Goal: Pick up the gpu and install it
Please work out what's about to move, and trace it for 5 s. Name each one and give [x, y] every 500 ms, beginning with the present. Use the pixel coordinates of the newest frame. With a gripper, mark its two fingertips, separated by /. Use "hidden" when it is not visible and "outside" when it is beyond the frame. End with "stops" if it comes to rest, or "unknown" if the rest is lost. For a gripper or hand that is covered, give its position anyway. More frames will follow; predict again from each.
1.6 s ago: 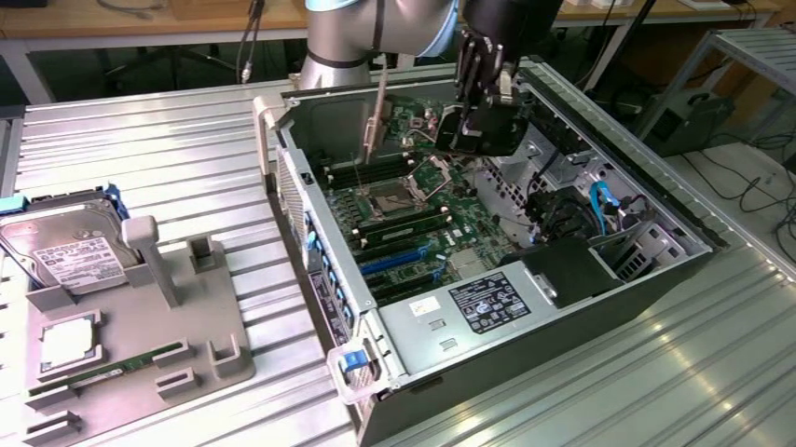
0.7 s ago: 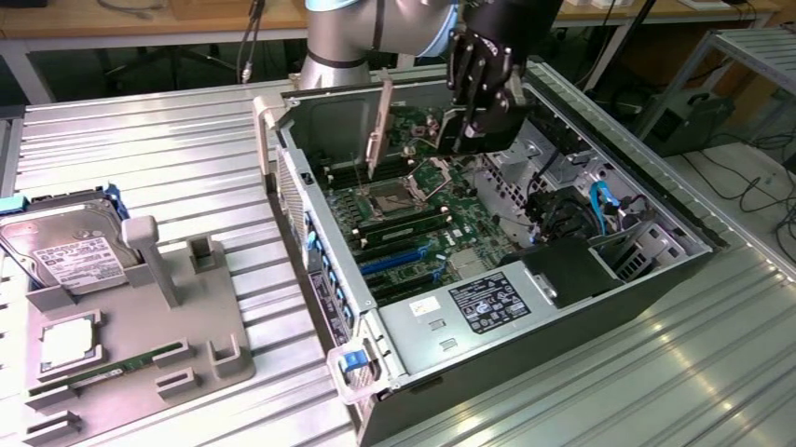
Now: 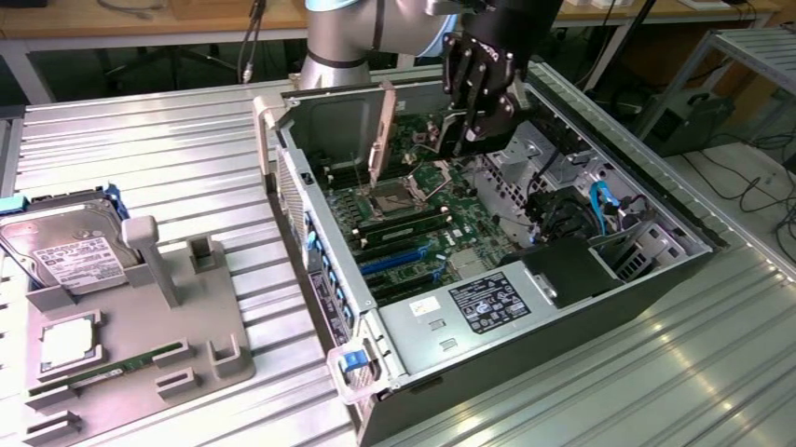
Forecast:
graphics card with metal bracket: [448, 137] [448, 138] [447, 141] [445, 146] [443, 152] [441, 157] [440, 162] [436, 167] [431, 173] [427, 178] [424, 184]
gripper: [455, 139]/[463, 150] [455, 141]/[462, 152] [456, 143]/[464, 154] [454, 149]/[461, 160] [453, 154]/[460, 165] [450, 161]/[457, 172] [449, 165]/[457, 176] [447, 169]/[454, 180] [444, 172]/[451, 183] [438, 179]/[445, 190] [434, 184]/[441, 195]

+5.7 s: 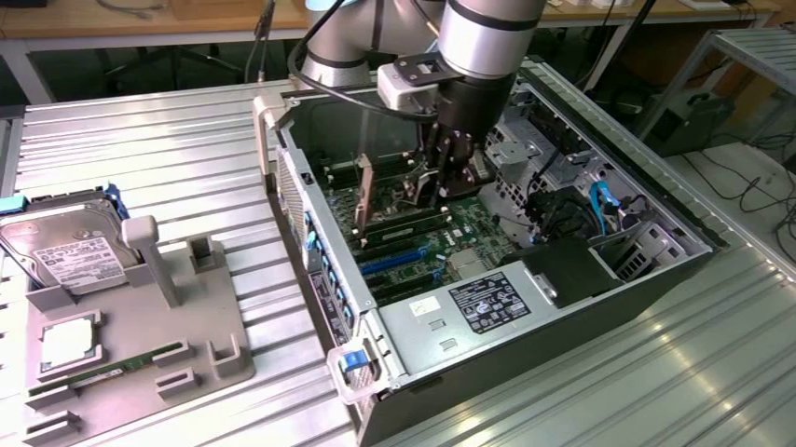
graphics card with metal bracket: [419, 191] [416, 196] [414, 200] [411, 205] [409, 210] [407, 214] [405, 218] [403, 221] [402, 225] [399, 229] [397, 233]
gripper: [431, 190]/[438, 201] [431, 195]/[438, 206] [424, 200]/[431, 211] [422, 206]/[429, 216] [419, 210]/[426, 221] [418, 215]/[425, 225] [419, 219]/[425, 229] [416, 222]/[423, 233] [414, 226]/[420, 237] [410, 231]/[416, 242] [410, 235]/[416, 246]

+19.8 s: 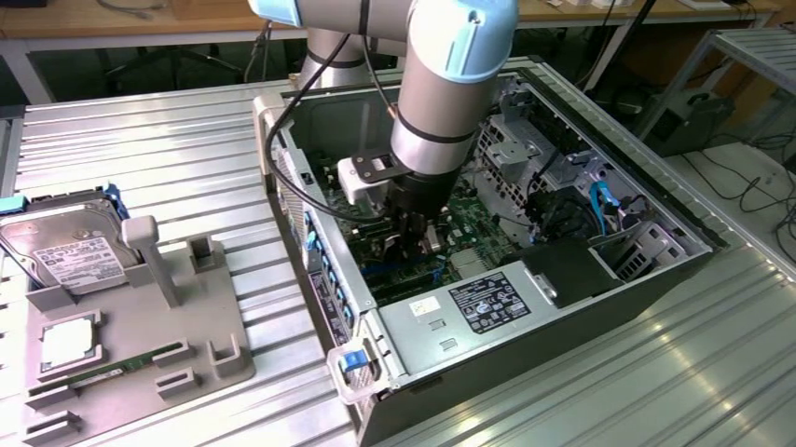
gripper: [397, 247]/[402, 258] [396, 247]/[402, 258] [396, 249]/[401, 260] [395, 250]/[400, 261] [395, 250]/[400, 261] [396, 240]/[404, 256] [400, 228]/[408, 244] [402, 219]/[411, 234] [405, 223]/[408, 230] stops

